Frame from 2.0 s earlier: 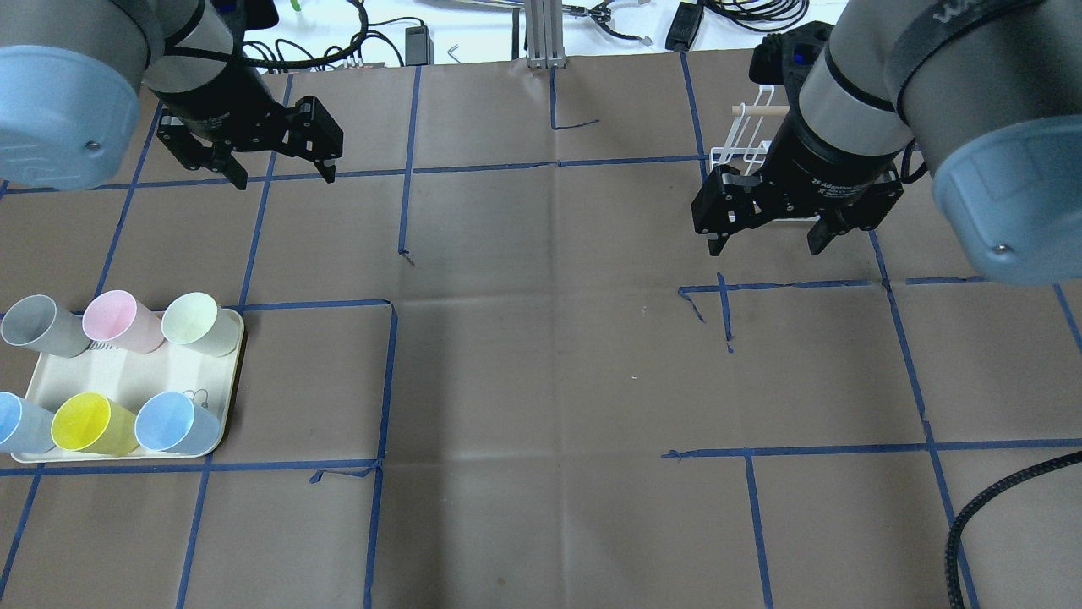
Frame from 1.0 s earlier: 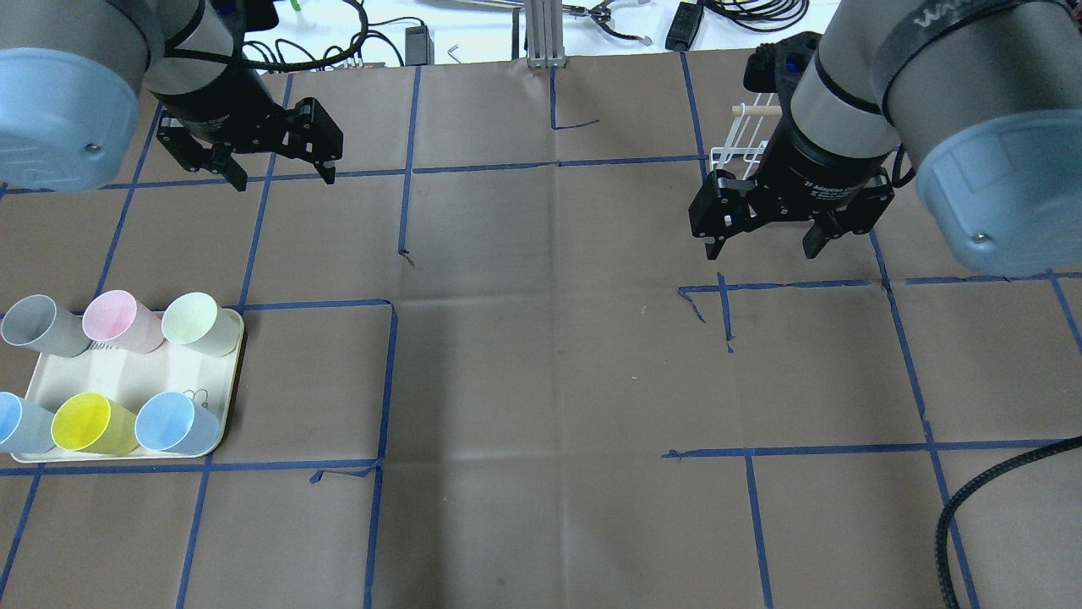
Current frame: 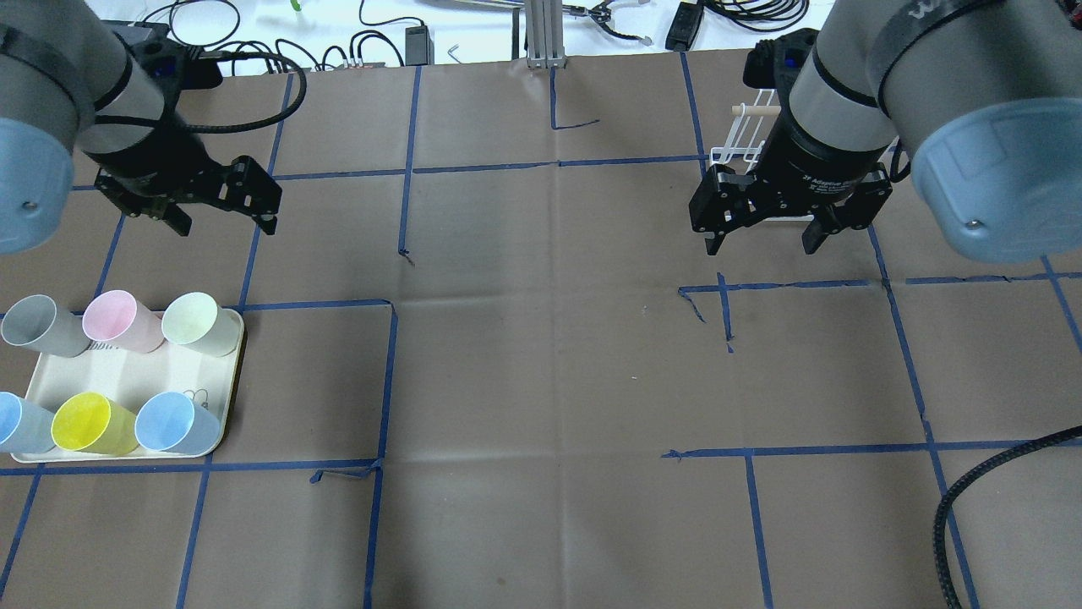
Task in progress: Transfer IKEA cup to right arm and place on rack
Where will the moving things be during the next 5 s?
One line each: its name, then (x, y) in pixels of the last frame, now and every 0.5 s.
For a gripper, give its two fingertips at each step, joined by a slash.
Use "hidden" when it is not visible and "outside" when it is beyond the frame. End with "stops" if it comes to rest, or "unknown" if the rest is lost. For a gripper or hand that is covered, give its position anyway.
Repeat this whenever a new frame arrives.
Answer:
white plastic cup: (201, 325) (201, 325) (201, 325) (201, 325) (201, 328) (201, 331) (201, 333) (182, 333) (140, 277) (152, 212) (183, 149)
robot's left gripper: (193, 229)/(271, 228) (113, 280)/(187, 279) (146, 293)/(211, 292) (184, 314)/(244, 313) (192, 327)/(250, 326) (193, 328)/(249, 326) (212, 329)/(233, 329) (201, 326)/(203, 326) (162, 276)/(165, 276) (141, 195)/(144, 194) (196, 133)/(198, 133)
robot's right gripper: (712, 248)/(801, 248) (712, 252)/(800, 251) (711, 249)/(799, 249) (711, 251)/(799, 251) (711, 251)/(799, 250) (711, 251)/(799, 251) (711, 253)/(798, 253) (711, 251)/(799, 251) (707, 252)/(794, 254) (667, 155)/(747, 182) (633, 77)/(693, 134)

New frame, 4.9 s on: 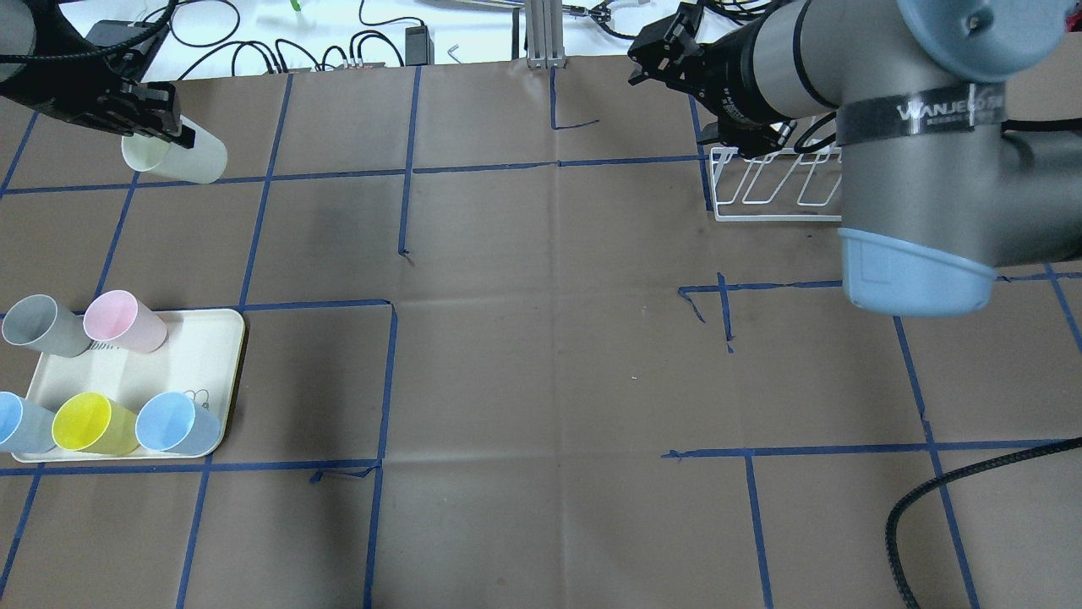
white plastic cup: (174, 152) (261, 124) (348, 95) (431, 97) (486, 121) (521, 135) (533, 139) stops
robot's left gripper: (189, 141)/(191, 141) (262, 66)/(264, 66) (346, 85)/(347, 85) (433, 112)/(435, 113) (486, 139)/(487, 140) (529, 157)/(530, 158) stops
robot's right gripper: (638, 79)/(700, 135) (630, 37)/(655, 122) (627, 33)/(641, 121) (585, 95)/(604, 176) (581, 101)/(599, 183) (579, 121)/(595, 199) (574, 116)/(590, 191) (570, 103)/(586, 178) (565, 100)/(581, 174) (544, 98)/(561, 171) (535, 100)/(553, 173)

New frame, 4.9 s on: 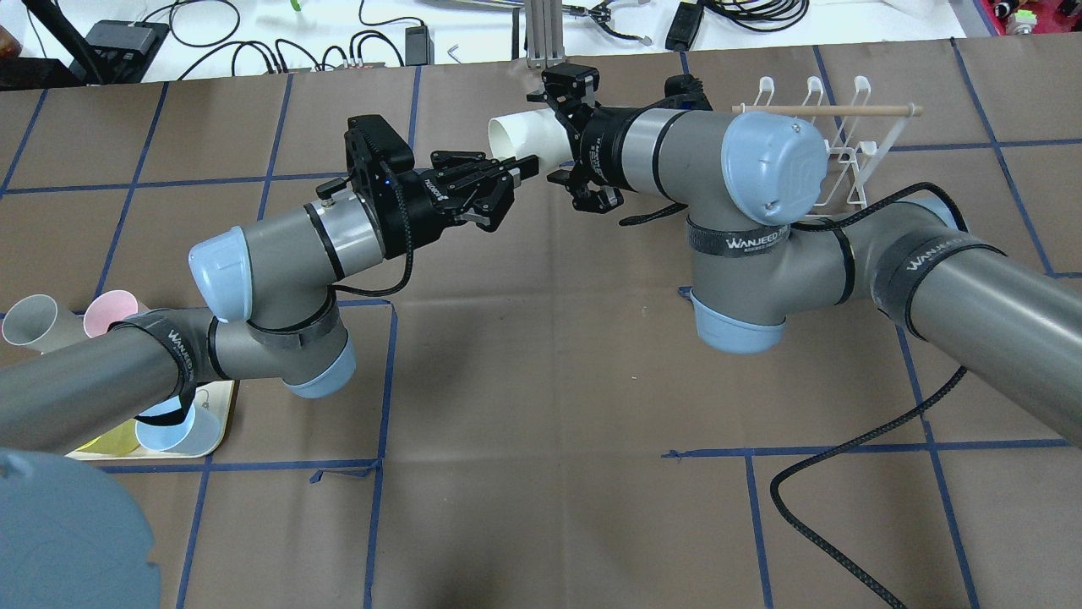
white plastic cup: (534, 140) (534, 141) (534, 144) (536, 139) (559, 122) (624, 81) hidden hidden (773, 46) (770, 64) (764, 89)
robot's left gripper: (536, 161)/(537, 162) (536, 161)/(537, 162) (529, 153)/(535, 157) (510, 139)/(540, 161) (462, 115)/(510, 144) (404, 102)/(453, 123) (347, 102)/(402, 103) (310, 118)/(373, 110) (280, 169)/(354, 160) (261, 203)/(341, 193) (242, 222)/(326, 213)
robot's right gripper: (535, 99)/(553, 172) (535, 105)/(551, 170) (534, 112)/(547, 164) (534, 111)/(547, 163) (543, 97)/(559, 147) (607, 46)/(639, 81) outside outside (748, 7)/(796, 0) (756, 41)/(802, 36) (750, 47)/(797, 41)

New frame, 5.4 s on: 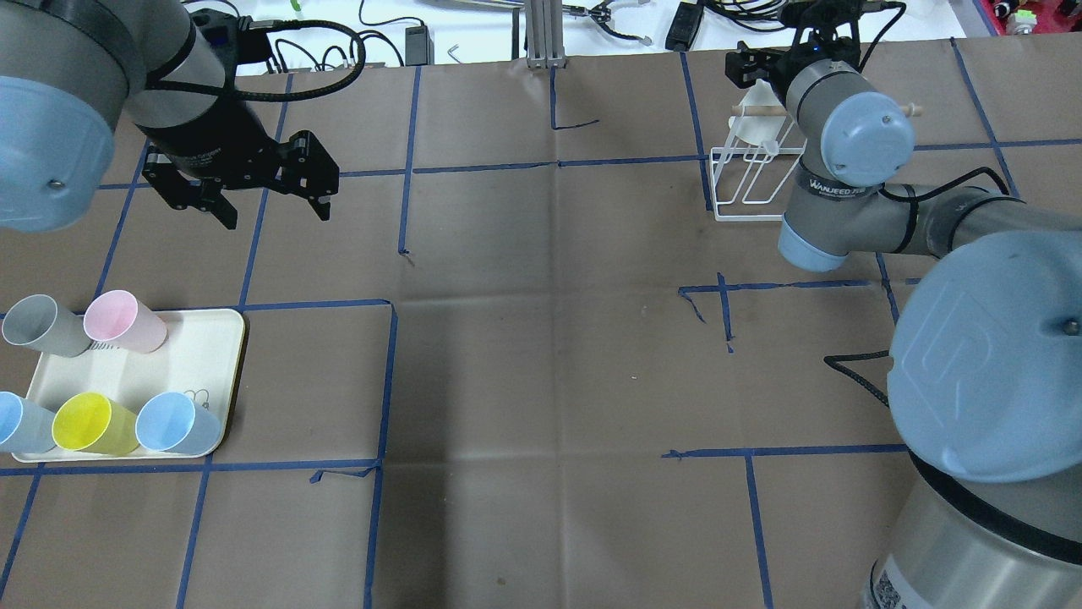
robot's left gripper: (238, 223)/(323, 215) (240, 218)/(324, 209) (240, 218)/(325, 209) (240, 218)/(325, 209) (240, 218)/(325, 209) (225, 241)/(309, 234) (142, 324)/(222, 319) (122, 367)/(195, 362) (141, 413)/(208, 408) (166, 435)/(229, 430) (175, 433)/(224, 430)
robot's right gripper: (744, 46)/(808, 37) (744, 10)/(812, 6) outside outside/(677, 17) (565, 19)/(612, 67) (525, 45)/(572, 94) (525, 60)/(570, 111) stops

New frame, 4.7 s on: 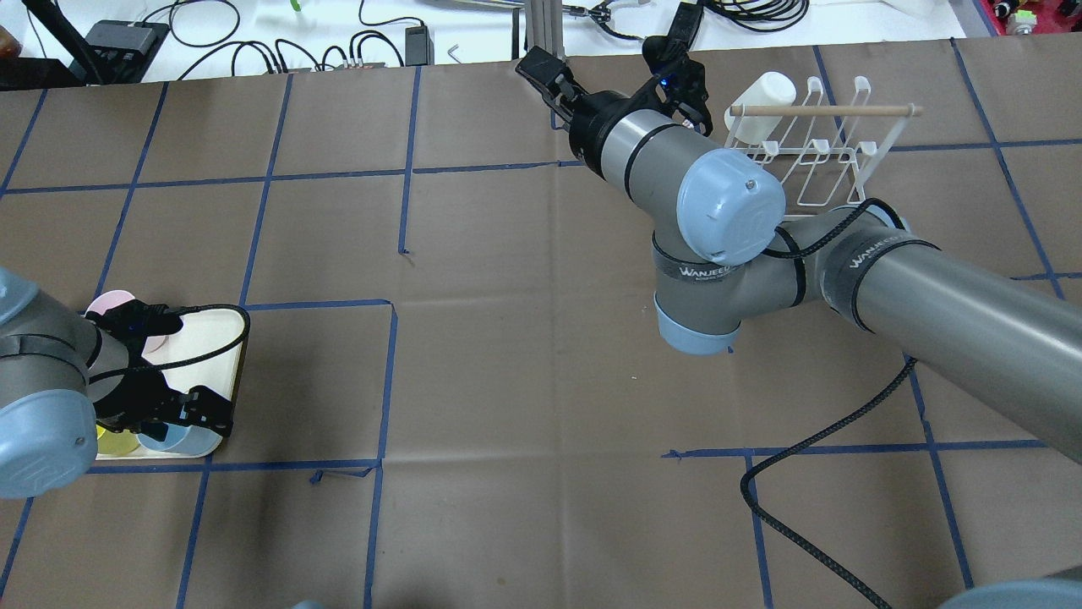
light blue plastic cup: (178, 426) (178, 428) (159, 423) (81, 330) (146, 223) (228, 115) (319, 43) (413, 54) (483, 65) (498, 69) (501, 69)
robot's left gripper: (167, 434)/(229, 430) (184, 433)/(217, 431) (179, 420)/(181, 420) (99, 332)/(101, 332) (104, 206)/(106, 206) (218, 76)/(219, 76) (323, 60)/(325, 60) (417, 73)/(418, 74) (488, 91)/(489, 92) (499, 95)/(501, 96) (502, 95)/(503, 96)
robot's right gripper: (526, 66)/(568, 119) (528, 66)/(569, 119) (561, 47)/(599, 103) (612, 49)/(645, 107) (627, 59)/(658, 117) (625, 59)/(656, 118) (625, 61)/(654, 121) (625, 60)/(651, 123) (624, 58)/(648, 122) (609, 60)/(625, 129) (573, 73)/(593, 142)

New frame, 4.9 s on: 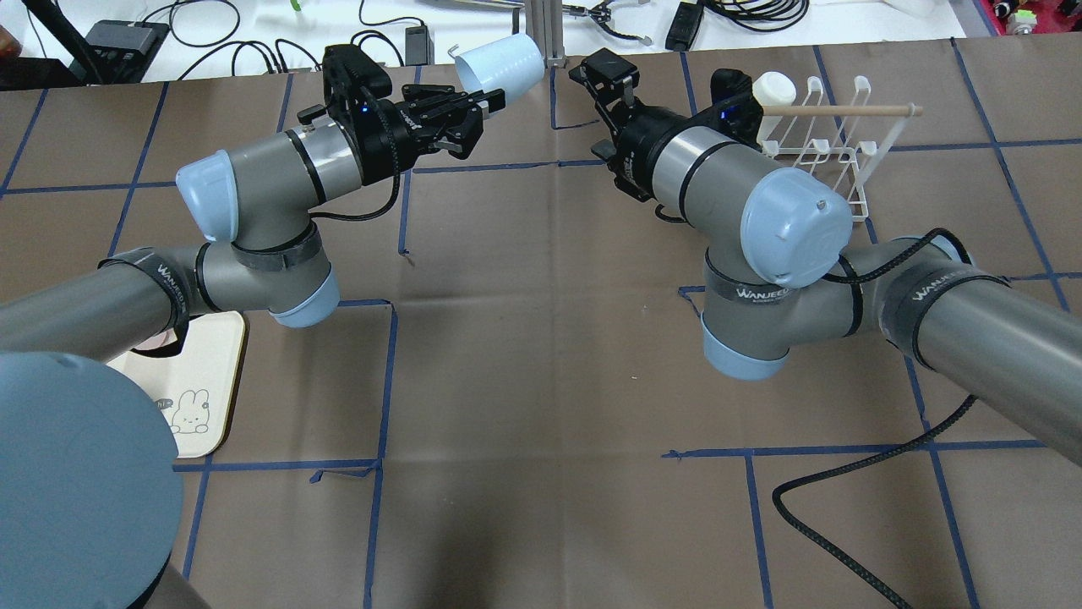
light blue plastic cup: (500, 69) (502, 69) (505, 70) (507, 71) (507, 71) (507, 72) (506, 72) (506, 73) (506, 73) (506, 71) (538, 44)
robot's left gripper: (502, 95)/(503, 96) (503, 95)/(504, 96) (508, 96)/(509, 97) (508, 95)/(510, 97) (508, 95)/(510, 96) (508, 95)/(510, 96) (508, 95)/(509, 96) (504, 90)/(513, 96) (485, 75)/(514, 95) (424, 75)/(466, 102) (362, 46)/(407, 66)
robot's right gripper: (578, 72)/(597, 141) (544, 61)/(565, 130) (531, 46)/(549, 117) (524, 34)/(538, 105) (510, 32)/(525, 102) (499, 32)/(515, 101) (498, 34)/(513, 97) (497, 39)/(510, 90) (497, 38)/(510, 90) (498, 35)/(511, 87) outside/(556, 49)

